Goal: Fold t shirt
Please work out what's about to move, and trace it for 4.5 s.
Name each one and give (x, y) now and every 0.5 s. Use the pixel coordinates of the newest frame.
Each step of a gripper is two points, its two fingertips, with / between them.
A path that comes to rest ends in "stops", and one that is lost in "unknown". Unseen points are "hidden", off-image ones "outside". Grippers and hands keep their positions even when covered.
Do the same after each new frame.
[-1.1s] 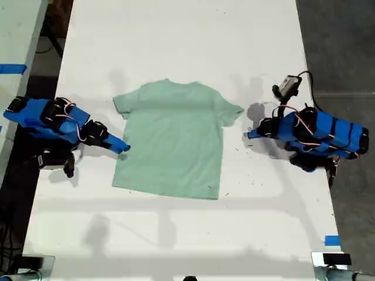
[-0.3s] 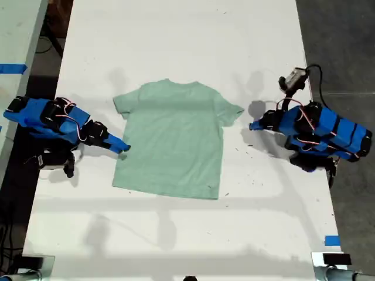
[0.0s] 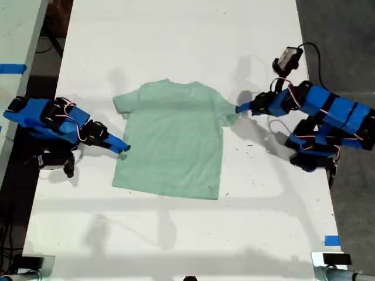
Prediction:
mint green t-shirt: (174, 137) (175, 137) (177, 138) (178, 137) (182, 137) (177, 140) stops
robot's right gripper: (251, 111)/(261, 115) (243, 114)/(249, 116) (243, 112)/(244, 112) (244, 110)/(253, 113) (231, 109)/(232, 109) (194, 129)/(195, 129) (220, 119)/(221, 119) (247, 145)/(248, 145) stops

